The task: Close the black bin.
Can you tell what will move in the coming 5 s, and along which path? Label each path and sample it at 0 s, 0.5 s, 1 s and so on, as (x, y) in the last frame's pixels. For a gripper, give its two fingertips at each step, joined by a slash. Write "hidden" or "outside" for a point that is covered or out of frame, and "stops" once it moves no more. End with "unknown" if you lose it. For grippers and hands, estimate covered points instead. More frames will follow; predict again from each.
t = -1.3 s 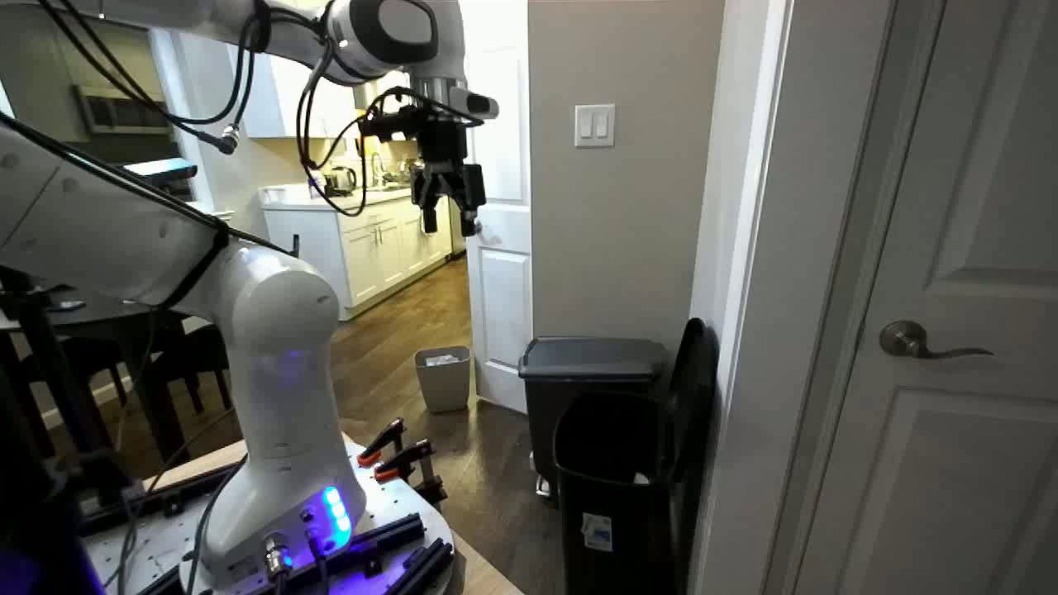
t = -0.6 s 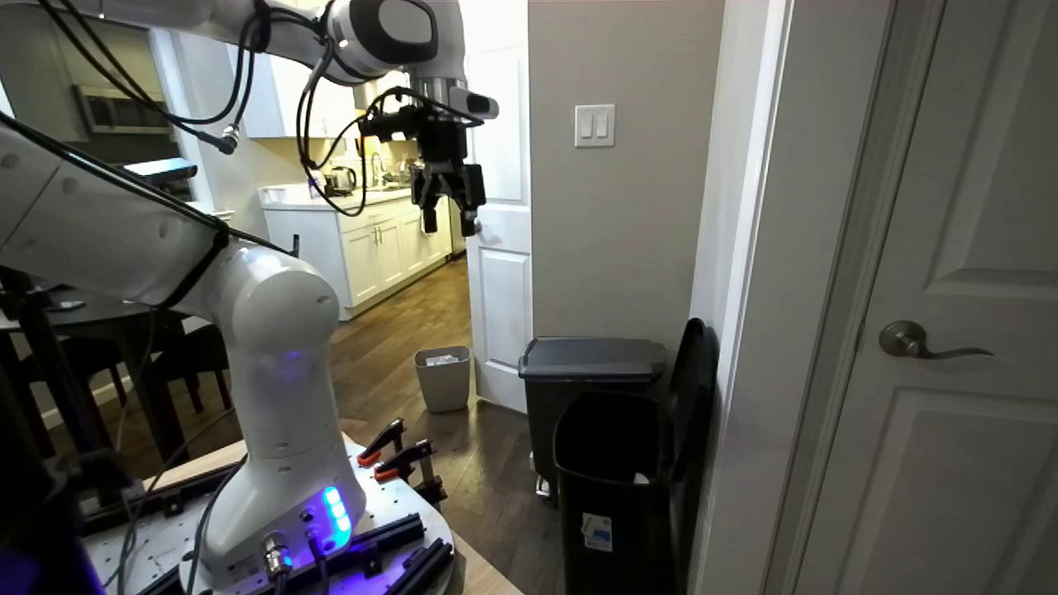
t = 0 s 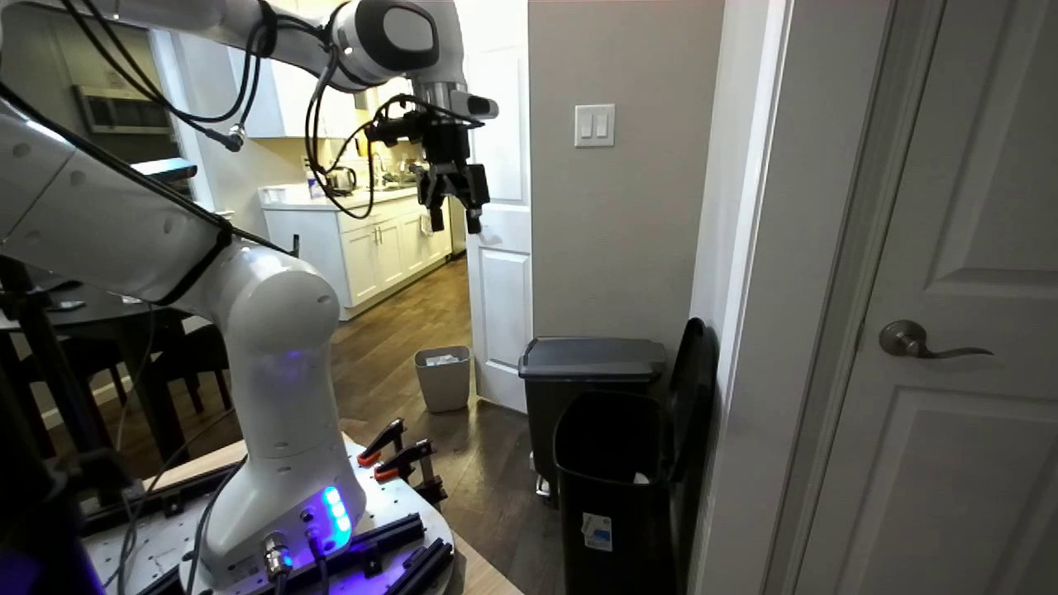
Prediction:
gripper: (473, 234)/(441, 232) (505, 234)/(475, 238) (557, 227)/(527, 235) (564, 229)/(533, 236) (574, 230)/(543, 237) (625, 237)/(594, 241) (660, 251)/(628, 255) (678, 266)/(647, 267) (677, 265)/(646, 266) (686, 275)/(655, 277) (704, 304)/(670, 305)

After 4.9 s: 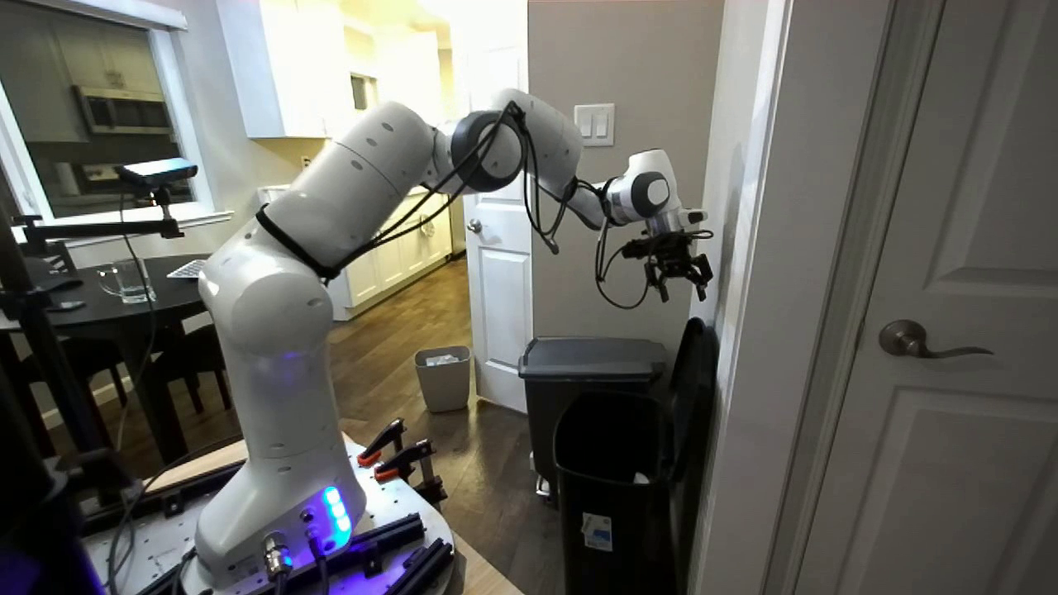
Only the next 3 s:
black bin lid: (689, 398) (689, 398) (689, 398) (682, 398) (666, 398) (634, 413) (607, 433)
gripper: (702, 301)/(668, 302) (708, 314)/(673, 316) (704, 326)/(669, 328) (703, 329)/(666, 330) (666, 322)/(631, 313) (629, 311)/(601, 292) (616, 306)/(593, 282)

